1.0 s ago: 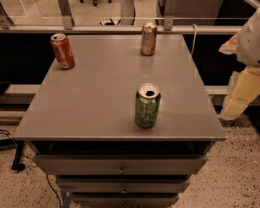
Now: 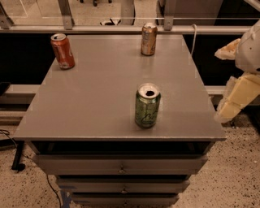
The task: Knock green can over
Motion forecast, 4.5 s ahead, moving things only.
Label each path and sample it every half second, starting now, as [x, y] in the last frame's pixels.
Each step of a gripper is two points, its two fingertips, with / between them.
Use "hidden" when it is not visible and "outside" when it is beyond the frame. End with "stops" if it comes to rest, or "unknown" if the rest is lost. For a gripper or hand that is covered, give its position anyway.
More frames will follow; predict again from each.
green can: [147, 106] [147, 106] [147, 106] [147, 106] [147, 106] [128, 94] [117, 87] [115, 82] [117, 81] [115, 82]
robot gripper: [216, 54]/[216, 119] [197, 60]/[195, 120] [177, 65]/[174, 121] [160, 70]/[154, 122] [145, 75]/[139, 125] [125, 61]/[118, 111] [111, 52]/[104, 102] [107, 48]/[100, 99] [119, 53]/[113, 102] [131, 54]/[126, 102]

